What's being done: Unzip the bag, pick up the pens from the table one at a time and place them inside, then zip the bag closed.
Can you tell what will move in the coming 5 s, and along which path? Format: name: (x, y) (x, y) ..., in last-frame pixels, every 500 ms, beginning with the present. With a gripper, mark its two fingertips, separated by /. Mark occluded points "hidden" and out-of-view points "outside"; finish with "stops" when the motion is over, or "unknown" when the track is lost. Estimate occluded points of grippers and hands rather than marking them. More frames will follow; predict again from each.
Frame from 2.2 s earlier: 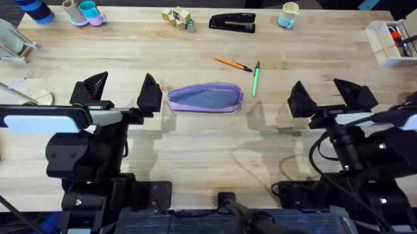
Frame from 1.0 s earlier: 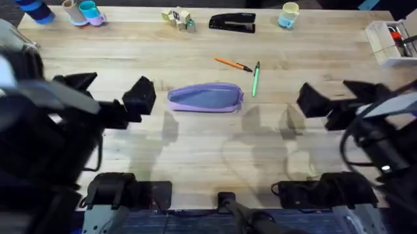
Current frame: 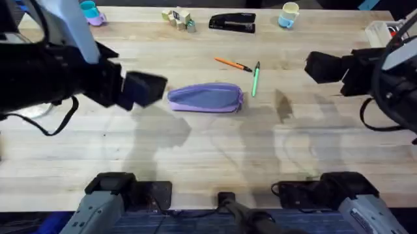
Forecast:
robot's left gripper: (122, 55)/(161, 74) (147, 64)/(166, 106) (165, 76)/(172, 107) (182, 85)/(185, 102) (185, 93)/(185, 93) stops
robot's right gripper: (318, 49)/(359, 46) (321, 41)/(363, 38) (321, 42)/(363, 39) (321, 42)/(363, 39) (297, 58)/(333, 51) (254, 87)/(279, 83) (253, 89)/(278, 88) (248, 94)/(273, 97) (234, 99)/(257, 99) (238, 94)/(247, 94) (242, 90)/(242, 90)

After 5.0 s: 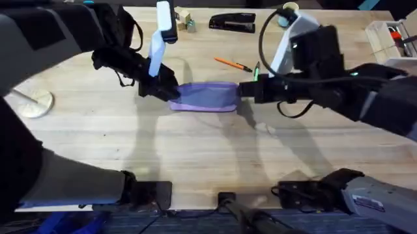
robot's left gripper: (185, 93)/(185, 93) (184, 93)/(184, 93) (184, 93)/(184, 93) (184, 93)/(184, 93) (182, 93)/(182, 93) (182, 93)/(182, 93) (182, 93)/(182, 93) (183, 89)/(184, 96) (183, 82)/(187, 107) (158, 64)/(166, 89) (148, 55)/(158, 85)
robot's right gripper: (242, 90)/(242, 90) (239, 82)/(239, 82) (230, 84)/(230, 84) (206, 83)/(206, 83) (183, 80)/(183, 80) (180, 88)/(180, 88) (173, 98)/(190, 76) (205, 69)/(232, 41) (215, 78)/(238, 49) (213, 59)/(231, 26) (220, 50)/(220, 50)

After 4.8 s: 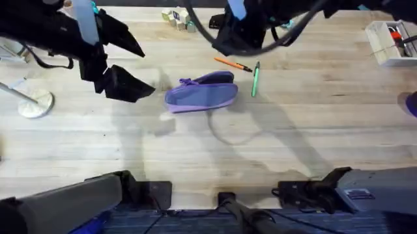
robot's right gripper: (215, 40)/(217, 37) (219, 57)/(219, 57) (211, 75)/(211, 74) (209, 81)/(209, 81) (211, 96)/(205, 77) (212, 100)/(203, 73) (215, 74)/(222, 43) (245, 43)/(262, 17) (248, 45)/(261, 18) (243, 64)/(252, 42) (241, 71)/(248, 54)

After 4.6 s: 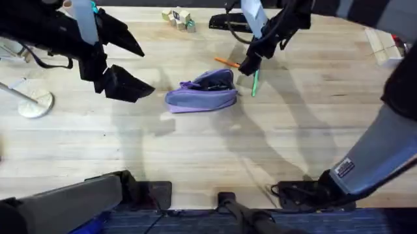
orange pen: (233, 64) (234, 64) (235, 64) (237, 63) (244, 56) (247, 63) (248, 71) (234, 77) (218, 84) (213, 88) (211, 90)
robot's right gripper: (243, 67)/(251, 45) (241, 70)/(247, 55) (242, 64)/(242, 64) (246, 69)/(246, 69) (256, 56)/(256, 56) (272, 55)/(272, 55) (270, 66)/(270, 66) (254, 78)/(254, 78) (229, 76)/(229, 76) (209, 90)/(209, 90) (216, 104)/(201, 81)

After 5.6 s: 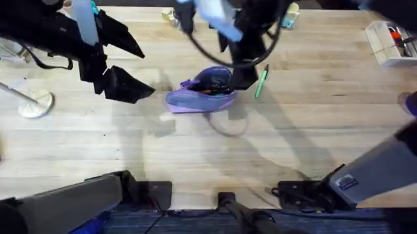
green pen: (262, 81) (262, 81) (262, 81) (262, 81) (262, 81) (262, 81) (262, 81) (262, 81) (264, 75) (269, 55) (256, 59)
robot's right gripper: (229, 84)/(221, 53) (252, 54)/(267, 25) (265, 35)/(299, 36) (273, 30)/(309, 39) (273, 50)/(303, 63) (260, 68)/(285, 82) (256, 75)/(280, 86) (260, 77)/(267, 80) (268, 80)/(268, 80) (275, 48)/(275, 48) (257, 54)/(257, 54)

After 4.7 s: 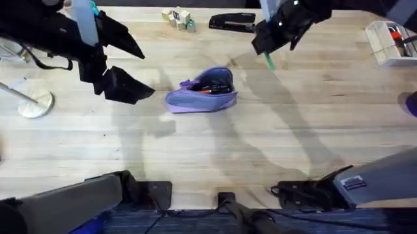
green pen: (265, 51) (250, 64) (244, 72) (230, 77) (216, 82) (204, 86) stops
robot's left gripper: (148, 57)/(158, 87) (148, 57)/(158, 87) (148, 57)/(158, 87) (148, 57)/(158, 87) (148, 57)/(158, 87) (148, 57)/(158, 87) (138, 55)/(149, 86) (126, 50)/(136, 80) (147, 65)/(148, 91) (150, 67)/(150, 93) (150, 67)/(150, 93)
robot's right gripper: (267, 46)/(267, 46) (257, 64)/(257, 64) (251, 71)/(251, 71) (231, 78)/(231, 78) (200, 84)/(200, 84) (209, 98)/(192, 71) (195, 91)/(198, 61) (177, 42)/(202, 18) (176, 42)/(205, 25) (172, 59)/(199, 48) (170, 77)/(195, 69)

